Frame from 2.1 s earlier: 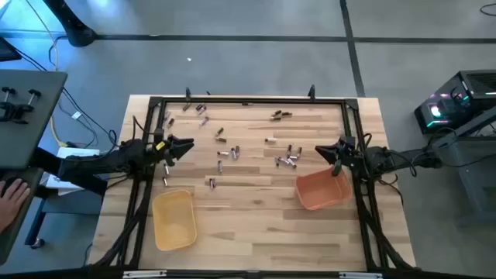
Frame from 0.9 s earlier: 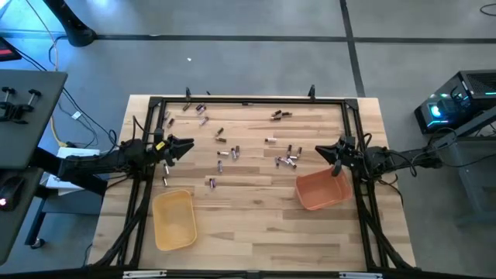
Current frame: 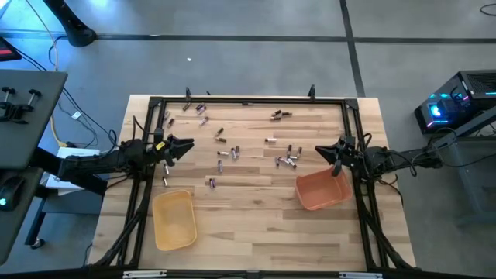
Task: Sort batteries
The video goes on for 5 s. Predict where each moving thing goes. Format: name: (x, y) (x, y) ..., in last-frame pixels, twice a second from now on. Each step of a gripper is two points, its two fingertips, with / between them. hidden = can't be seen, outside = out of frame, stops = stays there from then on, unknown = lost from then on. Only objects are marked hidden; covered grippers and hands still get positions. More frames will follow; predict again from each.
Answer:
robot's left gripper: (194, 141)/(194, 145) (194, 141)/(194, 145) (194, 141)/(194, 145) (193, 138)/(193, 142) (186, 127)/(184, 128) (200, 127)/(200, 131) (208, 127)/(213, 133) (208, 127)/(213, 132) (210, 128)/(215, 134) (210, 117)/(215, 124) (210, 106)/(215, 112)
robot's right gripper: (315, 148)/(315, 147) (315, 148)/(315, 147) (327, 131)/(327, 131) (318, 124)/(318, 124) (304, 149)/(305, 149) (303, 140)/(303, 140) (304, 143)/(306, 143) (298, 148)/(308, 149) (300, 155)/(306, 155) (306, 145)/(307, 145) (308, 173)/(308, 173)

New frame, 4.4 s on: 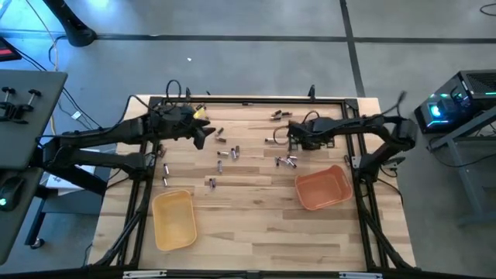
black and copper battery: (289, 150) (289, 150) (289, 150) (289, 150) (289, 150) hidden hidden hidden (321, 196) stops
robot's left gripper: (210, 122)/(215, 128) (209, 105)/(214, 112) (210, 105)/(215, 112) (210, 106)/(215, 112) (210, 106)/(215, 112) (210, 105)/(215, 112) (209, 103)/(214, 110) (208, 102)/(214, 108) (208, 102)/(214, 108) (208, 103)/(214, 107) (210, 106)/(215, 109)
robot's right gripper: (306, 147)/(307, 147) (304, 163)/(304, 163) (313, 188)/(318, 187) (298, 162)/(307, 163) (288, 148)/(297, 149) (290, 148)/(297, 149) (296, 148)/(296, 148) (314, 188)/(315, 188) (309, 182)/(319, 180) (285, 126)/(293, 125) (279, 107)/(288, 107)

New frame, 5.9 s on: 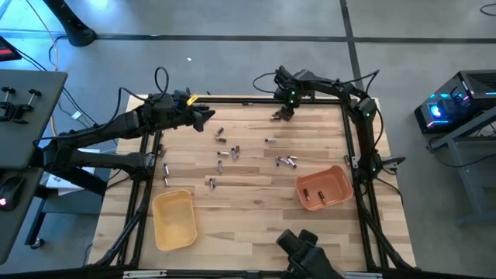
black and copper battery: (322, 197) (322, 197) (322, 197) (321, 197) (320, 198) (310, 199) (306, 199) stops
black and copper battery: hidden hidden hidden (294, 154) hidden (332, 191) (336, 190) stops
robot's left gripper: (209, 108)/(215, 111) (209, 108)/(214, 111) (211, 111)/(216, 114) (211, 108)/(216, 113) (213, 103)/(217, 108) (213, 103)/(217, 108) (213, 103)/(217, 108) (212, 104)/(217, 109) (212, 104)/(217, 109) (213, 98)/(217, 104) (213, 99)/(217, 106)
robot's right gripper: (285, 117)/(290, 110) (289, 121)/(289, 120) (291, 115)/(292, 114) (312, 170)/(313, 169) (322, 195)/(327, 192) (291, 146)/(299, 143) (274, 120)/(277, 112) (277, 126)/(278, 118) (277, 124)/(277, 119) (282, 127)/(282, 126) (306, 166)/(306, 166)

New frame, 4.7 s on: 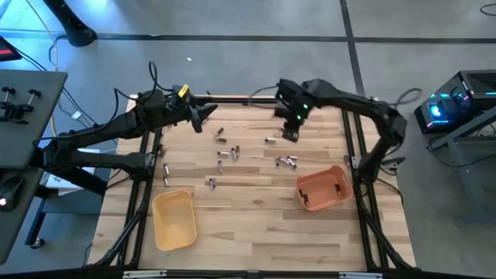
black and copper battery: (285, 129) hidden hidden (324, 195) (326, 191) stops
black and copper battery: (277, 113) (277, 113) (277, 113) (277, 113) (277, 113) hidden hidden hidden hidden (319, 191) (319, 192)
robot's left gripper: (213, 98)/(217, 105) (214, 101)/(218, 108) (226, 112)/(229, 120) (222, 96)/(226, 104) (223, 101)/(227, 109) (223, 101)/(227, 108) (223, 102)/(227, 109) (225, 110)/(229, 117) (236, 125)/(238, 133) (224, 156)/(227, 164) (211, 166)/(219, 170)
robot's right gripper: (286, 135)/(286, 134) (320, 180)/(320, 179) (325, 194)/(330, 188) (284, 134)/(290, 127) (279, 116)/(279, 108) (276, 119)/(275, 113) (275, 120)/(275, 119) (281, 146)/(281, 145) (314, 189)/(314, 188) (314, 189)/(322, 183) (303, 176)/(312, 171)

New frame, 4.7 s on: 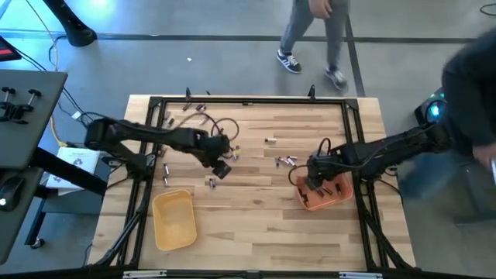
silver and purple battery: hidden hidden hidden hidden (222, 164) hidden hidden (207, 213) (216, 233) hidden hidden
robot's left gripper: (216, 166)/(223, 171) (211, 164)/(219, 167) (210, 156)/(218, 159) (215, 156)/(224, 157) (212, 168)/(220, 171) (215, 178)/(218, 180) (212, 168)/(212, 168) (183, 203)/(183, 203) (205, 223)/(207, 231) (223, 249)/(221, 252) (231, 266)/(231, 266)
robot's right gripper: (311, 181)/(320, 176) (302, 176)/(310, 171) (300, 175)/(308, 169) (297, 169)/(306, 164) (296, 168)/(305, 163) (296, 168)/(304, 163) (296, 168)/(304, 163) (294, 164)/(303, 160) (291, 169)/(298, 163) (292, 191)/(300, 187) (294, 196)/(302, 193)

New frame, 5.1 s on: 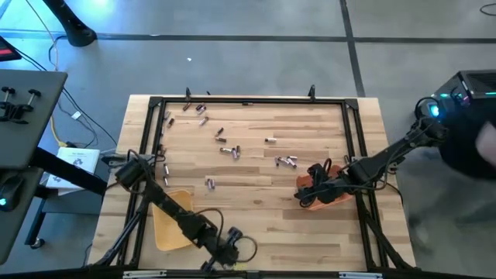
robot's left gripper: (234, 262)/(234, 262) (234, 254)/(234, 256) (234, 254)/(225, 263) (232, 253)/(223, 260) (231, 253)/(230, 254) (222, 238)/(222, 238) (216, 262)/(215, 263) (224, 247)/(217, 258) (224, 248)/(224, 250) (234, 223)/(234, 225) (187, 223)/(186, 225)

